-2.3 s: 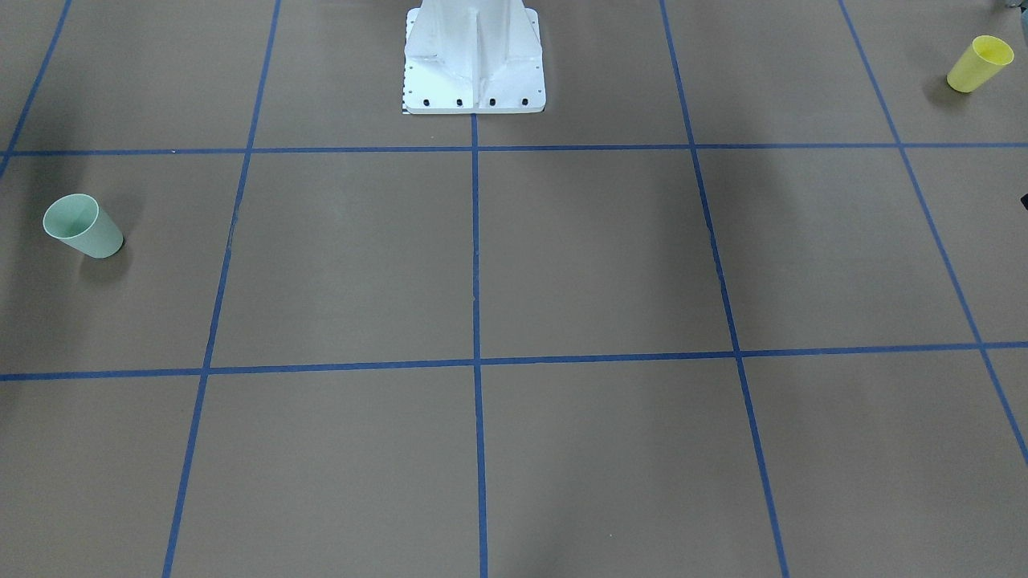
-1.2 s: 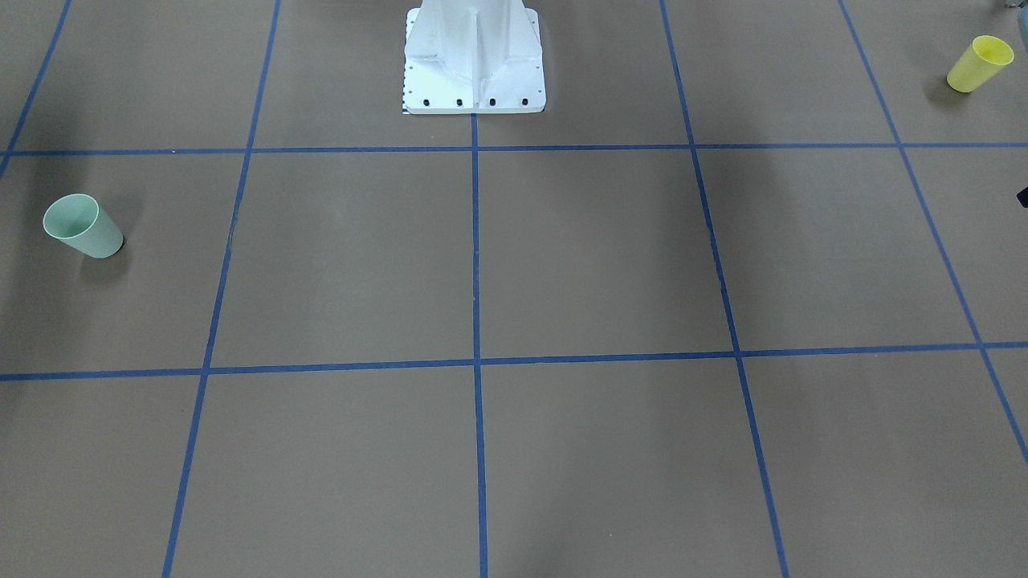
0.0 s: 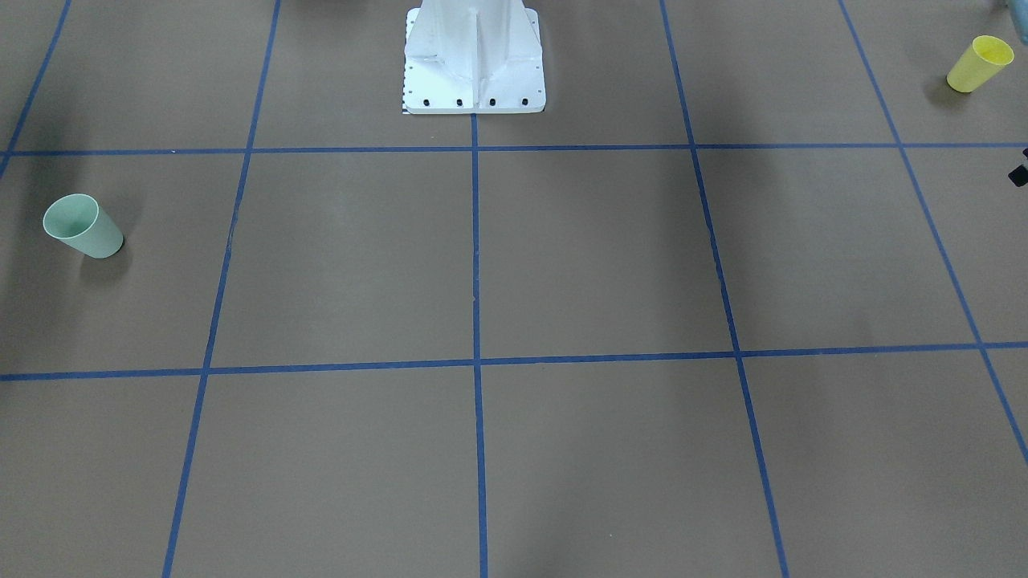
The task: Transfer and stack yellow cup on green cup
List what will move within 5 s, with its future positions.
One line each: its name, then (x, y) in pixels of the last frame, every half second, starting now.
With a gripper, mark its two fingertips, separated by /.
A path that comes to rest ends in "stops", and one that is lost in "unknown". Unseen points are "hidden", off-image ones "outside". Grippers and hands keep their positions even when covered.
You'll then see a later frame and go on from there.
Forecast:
robot's left gripper: outside/(1017, 183) (1026, 185)/(997, 218) (984, 183)/(975, 229) (972, 122)/(986, 169) (968, 98)/(994, 135) (957, 69)/(984, 104) (948, 63)/(974, 99) (957, 61)/(983, 95) (960, 55)/(988, 87) (970, 53)/(994, 79) (982, 48)/(1003, 73)

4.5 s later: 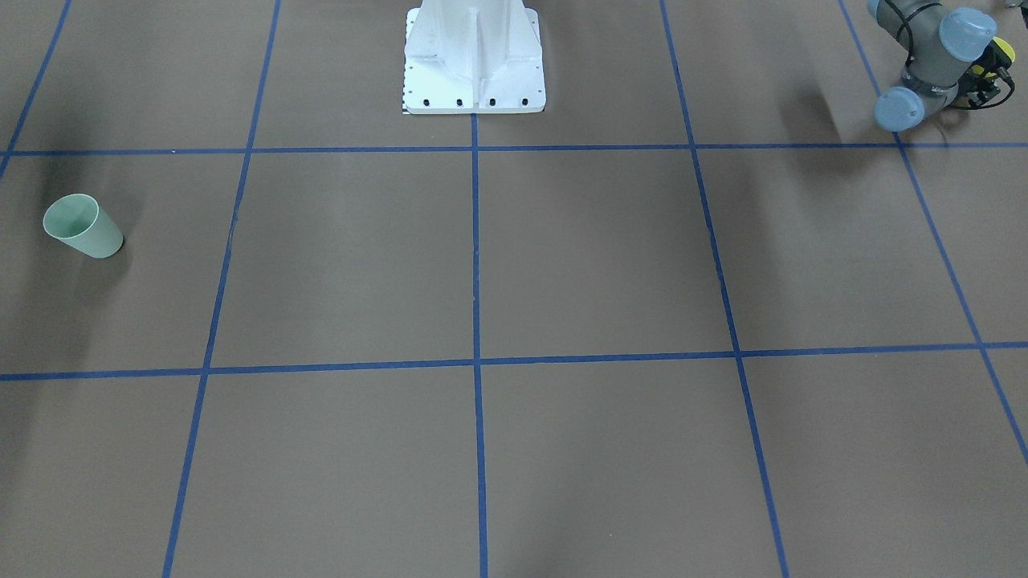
yellow cup: (981, 63) (996, 57) (1008, 69) (1020, 82) (981, 127) (879, 211) (715, 230) (564, 189) (500, 148) (463, 123) (453, 114)
robot's left gripper: (970, 53)/(994, 79) (983, 48)/(1004, 73) (1011, 31)/(1026, 60) outside (1023, 137)/(1018, 170) (922, 229)/(894, 259) (735, 262)/(680, 267) (560, 214)/(518, 184) (489, 174)/(464, 136) (461, 155)/(440, 115) (453, 149)/(433, 108)
robot's right gripper: outside outside (1, 221)/outside (1, 220)/outside outside outside outside outside (33, 220)/outside (173, 182)/(121, 213) (302, 136)/(252, 169)

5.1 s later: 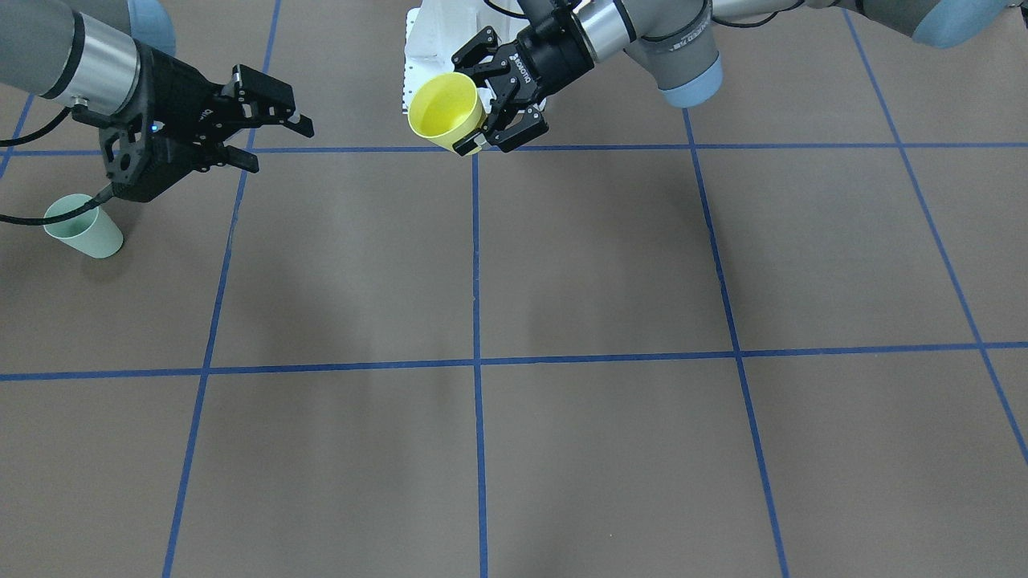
yellow cup: (451, 112) (450, 112) (449, 111) (448, 111) (447, 110) (446, 108) (445, 107) (447, 104) (444, 103) (371, 129) (298, 156)
robot's left gripper: (453, 149)/(433, 108) (459, 157)/(439, 117) (459, 156)/(438, 116) (451, 148)/(430, 107) (447, 143)/(427, 102) (446, 143)/(426, 102) (445, 143)/(425, 101) (446, 143)/(426, 102) (446, 142)/(424, 96) (448, 140)/(421, 82) (449, 138)/(421, 80)
robot's right gripper: (311, 132)/(260, 166) (372, 110)/(320, 141) (405, 106)/(351, 133) (423, 105)/(368, 131) (429, 107)/(374, 133) (443, 105)/(392, 130) (447, 103)/(402, 126) (431, 116)/(424, 119) (428, 113)/(423, 116) (419, 111)/(416, 113) (355, 131)/(353, 132)

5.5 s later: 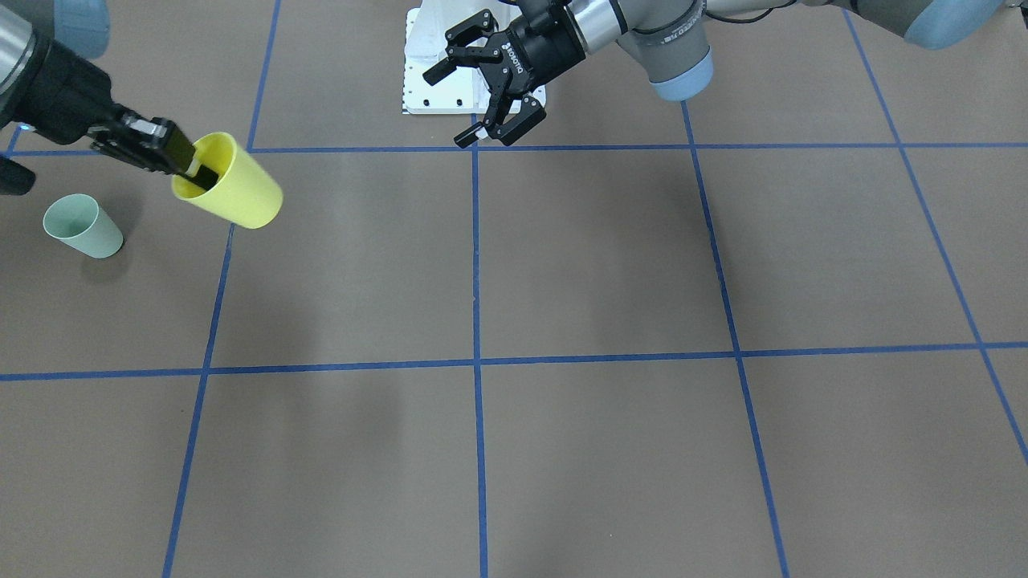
yellow cup: (230, 181) (162, 188) (93, 194) (45, 198) (49, 196) (53, 195) (55, 198) (59, 203) (65, 210) (71, 216) (74, 220)
robot's left gripper: (454, 142)/(426, 84) (456, 145)/(428, 87) (458, 148)/(428, 91) (460, 153)/(429, 96) (460, 150)/(428, 94) (460, 150)/(428, 94) (460, 150)/(429, 94) (460, 150)/(428, 94) (485, 187)/(447, 135) (643, 301)/(580, 270) (878, 312)/(797, 301)
robot's right gripper: (215, 185)/(212, 185) (76, 224)/(74, 223) (26, 206)/(24, 205) (22, 188)/(20, 188) (25, 186)/(22, 185) (35, 188)/(32, 187) (38, 190)/(36, 189) (40, 196)/(36, 194) (52, 207)/(8, 190) outside outside

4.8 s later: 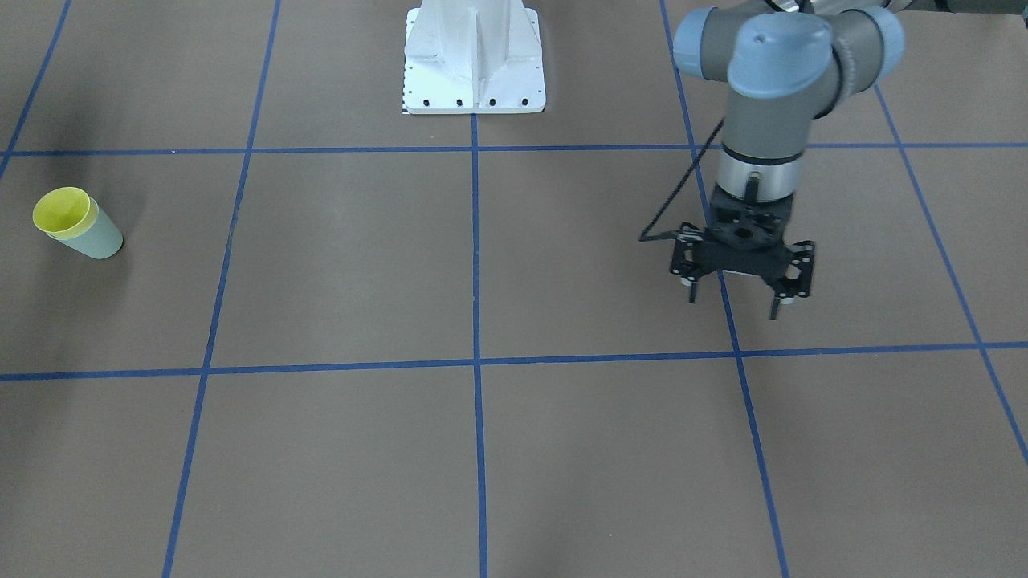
robot's left gripper: (774, 316)/(700, 301) (992, 285)/(913, 277) outside outside outside outside outside stops

